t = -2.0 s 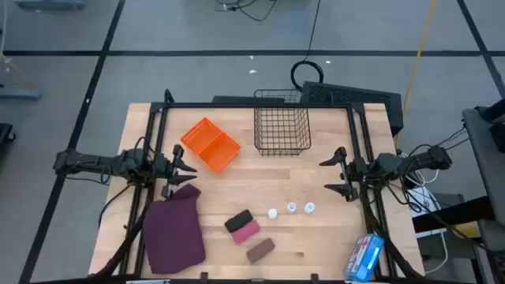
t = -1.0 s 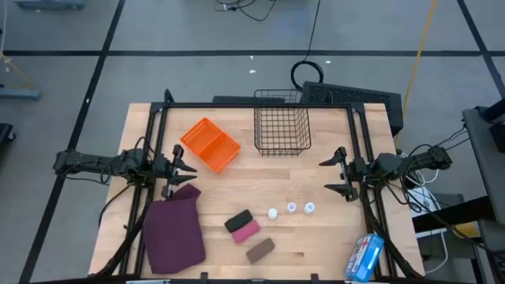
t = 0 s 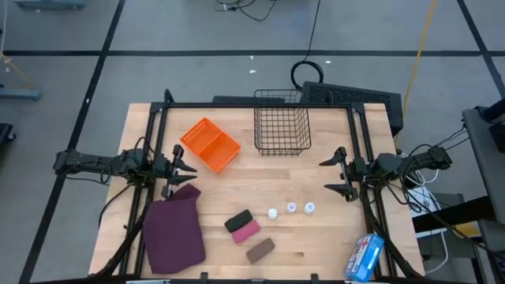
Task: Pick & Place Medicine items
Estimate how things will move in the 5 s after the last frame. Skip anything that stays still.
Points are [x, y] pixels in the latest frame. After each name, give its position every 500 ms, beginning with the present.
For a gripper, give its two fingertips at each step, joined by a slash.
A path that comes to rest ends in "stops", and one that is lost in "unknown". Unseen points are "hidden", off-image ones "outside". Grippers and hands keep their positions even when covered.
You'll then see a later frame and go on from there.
robot's right gripper: [324, 186]/[319, 167] [324, 186]/[319, 167] [324, 186]/[319, 167] [324, 186]/[319, 167] [325, 185]/[320, 167] [340, 162]/[331, 149] [332, 143]/[333, 135] [312, 177]/[314, 161] [318, 202]/[318, 186] [312, 215]/[311, 200] [306, 215]/[305, 202]

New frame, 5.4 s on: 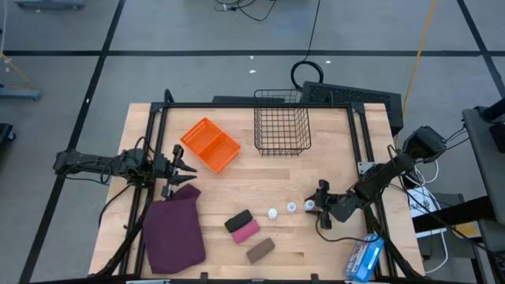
small white medicine bottle: [309, 206] [303, 197] [291, 186] [283, 177] [284, 178] [284, 178] [284, 178] [284, 178] [254, 149] [211, 125] [204, 125]
robot's left gripper: [198, 172]/[197, 178] [195, 169]/[193, 174] [199, 145]/[200, 149] [239, 161]/[240, 168] [280, 175]/[280, 191] [282, 170]/[282, 184] [282, 170]/[283, 182] [284, 175]/[284, 182] [260, 145]/[263, 152] [209, 118]/[214, 121] [204, 123]/[210, 124]
robot's right gripper: [304, 213]/[304, 204] [298, 207]/[299, 200] [283, 189]/[284, 182] [276, 177]/[277, 170] [275, 182]/[275, 175] [275, 182]/[275, 176] [275, 182]/[275, 176] [275, 182]/[275, 176] [277, 182]/[279, 170] stops

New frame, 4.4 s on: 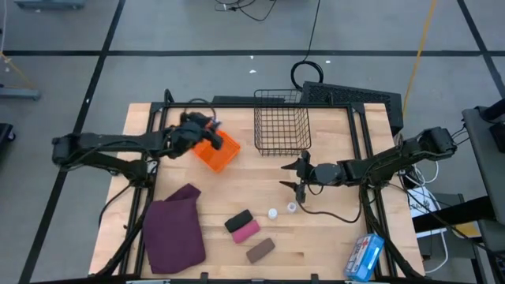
small white medicine bottle: [213, 125] [204, 125] hidden [204, 129] stops
robot's left gripper: [214, 119]/[219, 122] [204, 121]/[210, 122] [205, 125]/[210, 127] [201, 122]/[213, 127] [210, 120]/[218, 128] [215, 131]/[220, 140] [220, 141]/[221, 153] [219, 143]/[223, 158] stops
robot's right gripper: [279, 180]/[281, 168] [279, 180]/[281, 168] [279, 179]/[281, 168] [279, 182]/[281, 171] [294, 197]/[293, 186] [309, 196]/[310, 187] [310, 202]/[310, 193] [308, 210]/[306, 197] [304, 212]/[303, 200] [295, 218]/[294, 206] [290, 213]/[291, 201]

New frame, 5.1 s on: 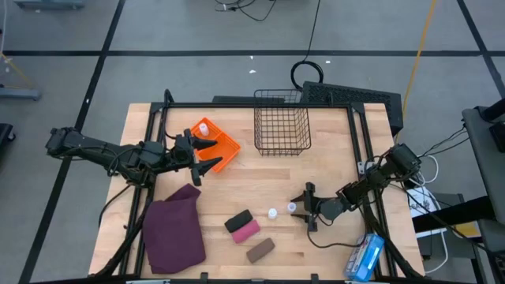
small white medicine bottle: [291, 207] [291, 206] [291, 206] [291, 205] [291, 204] [291, 199] [291, 194] [289, 185] [287, 180] [286, 181] [284, 185]
robot's left gripper: [219, 142]/[223, 158] [219, 142]/[223, 158] [219, 142]/[223, 158] [219, 142]/[223, 158] [219, 142]/[223, 158] [223, 145]/[227, 161] [230, 149]/[235, 164] [230, 148]/[235, 162] [230, 148]/[235, 162] [249, 159]/[253, 174] [278, 179]/[278, 196]
robot's right gripper: [290, 211]/[290, 199] [288, 211]/[288, 199] [288, 211]/[288, 199] [288, 211]/[288, 200] [288, 210]/[288, 202] [288, 209]/[288, 202] [285, 204]/[285, 197] [286, 189]/[287, 182] [284, 184]/[285, 177] [283, 186]/[284, 179] [280, 190]/[280, 183]

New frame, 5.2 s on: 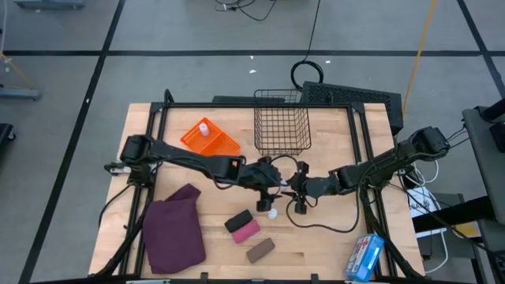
small white medicine bottle: [283, 186] [283, 186] [283, 185] [251, 164] [219, 143] [197, 131] [191, 134] hidden hidden hidden hidden
robot's left gripper: [282, 181]/[282, 197] [282, 179]/[283, 193] [284, 181]/[285, 189] [275, 163]/[276, 171] [227, 136]/[231, 141] [195, 131]/[200, 133] [189, 136]/[194, 136] [188, 138]/[196, 139] [188, 133]/[202, 137] [203, 123]/[216, 129] [214, 122]/[225, 128]
robot's right gripper: [280, 190]/[280, 183] [279, 190]/[280, 183] [280, 190]/[281, 183] [280, 193]/[281, 183] [281, 194]/[281, 183] [281, 194]/[281, 183] [281, 194]/[281, 183] [281, 194]/[281, 183] [282, 194]/[283, 183] [294, 208]/[294, 198] [285, 218]/[284, 207]

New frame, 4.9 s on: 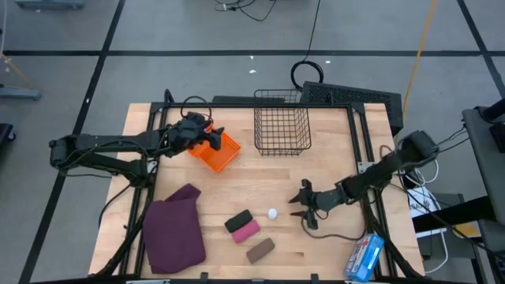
small white medicine bottle: [272, 214] [272, 214] [272, 214] [272, 213] [272, 212] [272, 212] [273, 210] [276, 197] [277, 191] stops
robot's left gripper: [214, 122]/[225, 128] [216, 126]/[227, 132] [218, 127]/[228, 134] [218, 127]/[229, 134] [218, 127]/[229, 134] [218, 127]/[229, 134] [225, 135]/[235, 142] [242, 151]/[249, 163] [272, 176]/[274, 193] [277, 181]/[278, 198] [277, 184]/[278, 196]
robot's right gripper: [288, 215]/[287, 205] [277, 224]/[275, 210] [272, 220]/[271, 209] [272, 218]/[271, 210] [271, 218]/[270, 207] [269, 218]/[269, 209] [269, 216]/[269, 209] [274, 198]/[274, 191] stops

